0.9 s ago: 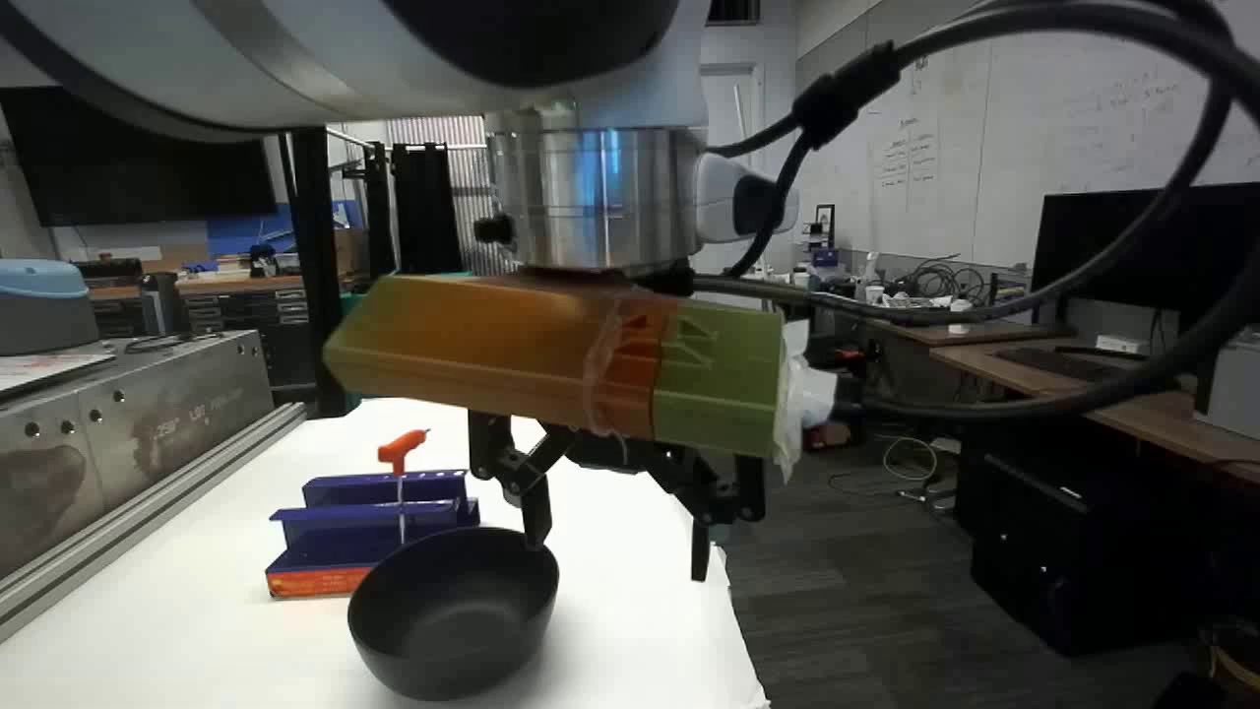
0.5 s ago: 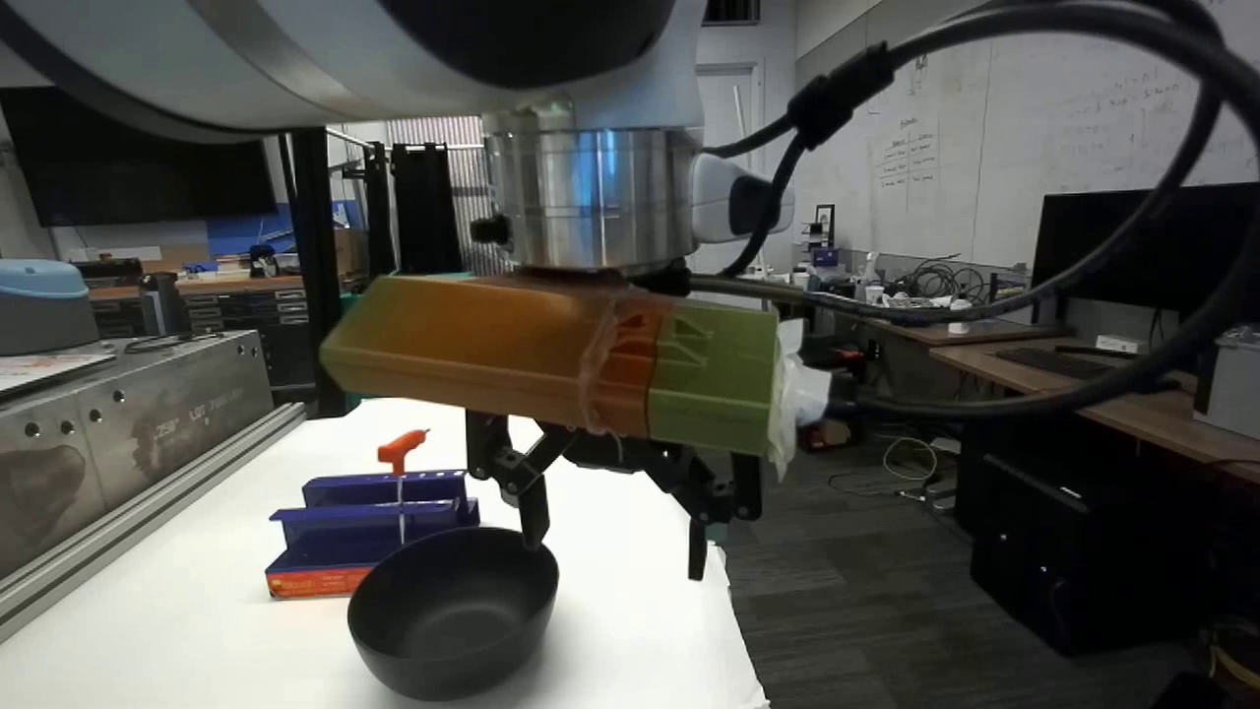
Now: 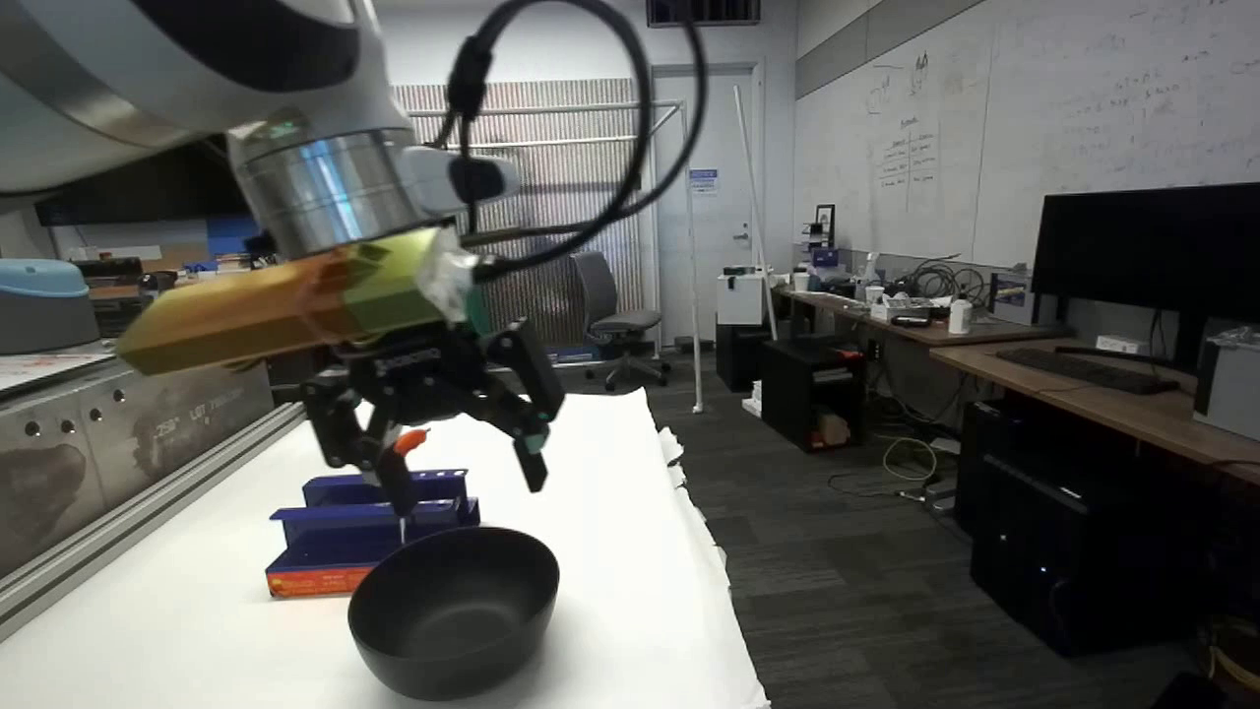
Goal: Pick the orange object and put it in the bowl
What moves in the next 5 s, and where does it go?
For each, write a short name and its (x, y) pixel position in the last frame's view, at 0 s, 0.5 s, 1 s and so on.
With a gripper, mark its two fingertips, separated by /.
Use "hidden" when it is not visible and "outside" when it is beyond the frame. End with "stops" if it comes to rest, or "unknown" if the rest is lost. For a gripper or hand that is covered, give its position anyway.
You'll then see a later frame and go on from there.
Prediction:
orange T-handle hex key: (400, 475) (400, 475) (400, 475) (400, 475) (400, 475) (400, 475) (404, 466) (409, 457) (404, 362) (439, 455) (451, 508)
gripper: (538, 488)/(417, 511) (391, 479)/(283, 512) (382, 470)/(293, 485) (410, 460)/(328, 464) (423, 454)/(344, 455) (426, 479)/(371, 480) (426, 482)/(412, 483) (422, 461)/(409, 462) (422, 359)/(407, 362) (458, 438)/(443, 443) (447, 558)/(425, 565)

